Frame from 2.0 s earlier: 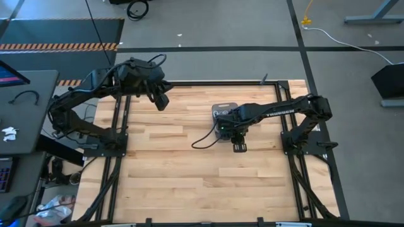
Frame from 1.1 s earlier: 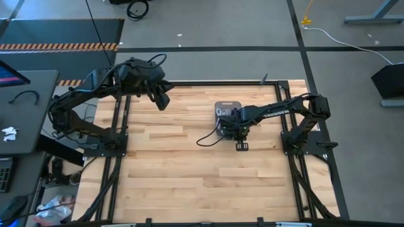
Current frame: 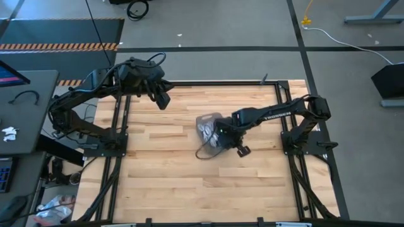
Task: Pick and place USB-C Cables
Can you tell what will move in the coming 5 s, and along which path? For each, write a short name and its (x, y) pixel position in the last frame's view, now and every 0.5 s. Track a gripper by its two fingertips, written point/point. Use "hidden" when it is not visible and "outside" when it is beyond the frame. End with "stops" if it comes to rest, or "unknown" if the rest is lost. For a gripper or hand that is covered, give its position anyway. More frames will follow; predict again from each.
gray container holding cables: (213, 133) (220, 137) (215, 144) (212, 145) (211, 146) (211, 146) (211, 146) (211, 145) (210, 143) (211, 140) (213, 138)
robot's left gripper: (173, 84)/(174, 86) (172, 83)/(174, 85) (172, 83)/(174, 85) (173, 83)/(174, 85) (171, 90)/(173, 91) (190, 116)/(191, 118) (199, 124)/(201, 127) (197, 127)/(202, 133) (198, 128)/(199, 128) (198, 125)/(198, 125) (203, 122)/(203, 122)
robot's right gripper: (230, 148)/(229, 148) (244, 147)/(244, 147) (237, 157)/(237, 156) (234, 156)/(231, 154) (228, 147)/(225, 143) (235, 117)/(234, 112) (254, 95)/(255, 90) (258, 100)/(260, 95) (256, 104)/(257, 98) (261, 124)/(262, 120) (237, 148)/(236, 143)

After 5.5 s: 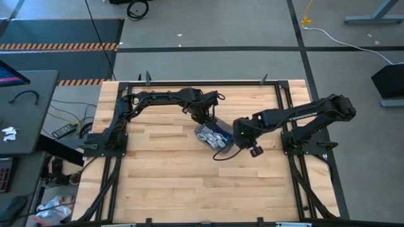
gray container holding cables: (216, 135) (216, 136) (215, 137) (211, 137) (206, 137) (212, 137) (213, 137) (213, 137) (215, 138) (216, 137) (217, 131)
robot's left gripper: (203, 123)/(203, 123) (203, 123)/(203, 123) (203, 132)/(203, 132) (199, 143)/(199, 143) (194, 129)/(194, 129) (198, 131)/(198, 131) stops
robot's right gripper: (241, 146)/(239, 141) (237, 145)/(234, 141) (235, 140)/(235, 140) (233, 139)/(233, 139) (227, 141)/(227, 140) (232, 142)/(231, 141) (233, 139)/(229, 133) (237, 139)/(233, 133) (244, 130)/(242, 123) (260, 116)/(260, 108) (264, 114)/(265, 106)

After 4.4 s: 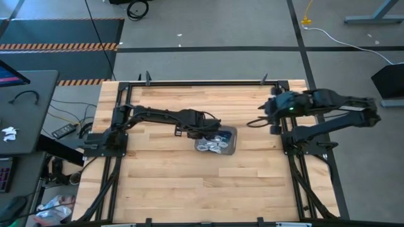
gray container holding cables: (216, 139) (218, 129) (212, 136) (213, 132) (213, 132) (213, 132) (213, 133) (213, 134) (211, 139) stops
robot's left gripper: (197, 135)/(197, 135) (199, 131)/(199, 131) (192, 135)/(192, 135) (197, 125)/(200, 125) (200, 110)/(203, 110) (194, 99)/(194, 99) (193, 101)/(194, 101) (193, 101)/(193, 101) (194, 103)/(194, 103) (175, 107)/(175, 107) (175, 124)/(175, 124)
robot's right gripper: (257, 118)/(258, 109) (264, 114)/(265, 106) (265, 112)/(266, 104) (265, 112)/(266, 104) (262, 111)/(262, 110) (229, 117)/(229, 117) (218, 108)/(218, 108) (212, 119)/(212, 119) (206, 121)/(206, 121) (211, 116)/(211, 116) (241, 129)/(241, 129)

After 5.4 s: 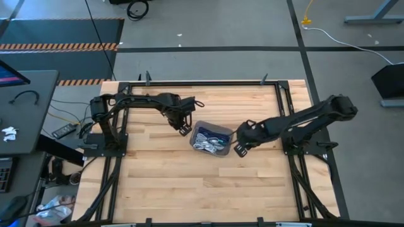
robot's left gripper: (180, 129)/(180, 129) (184, 130)/(184, 130) (190, 137)/(190, 137) (189, 141)/(190, 141) (189, 137)/(189, 137) (188, 138)/(188, 138) (187, 138)/(187, 138) (182, 120)/(182, 120) (160, 106)/(160, 106) (158, 109)/(158, 110) (164, 123)/(165, 124)
robot's right gripper: (242, 143)/(242, 143) (229, 144)/(229, 144) (229, 137)/(229, 137) (225, 136)/(225, 136) (225, 137)/(225, 137) (226, 136)/(226, 136) (231, 135)/(231, 135) (237, 109)/(237, 109) (297, 83)/(297, 82) (318, 108)/(318, 107) (284, 124)/(284, 123)

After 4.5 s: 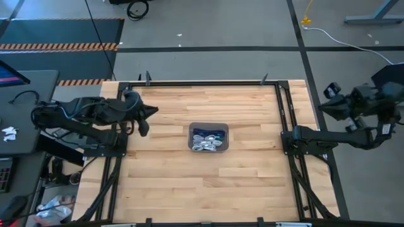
robot's left gripper: (158, 109)/(158, 110) (164, 123)/(165, 124) (163, 130)/(163, 131) stops
robot's right gripper: (318, 108)/(318, 107) (284, 124)/(284, 123) (273, 131)/(273, 129) (260, 131)/(259, 130) (252, 129)/(252, 128) stops

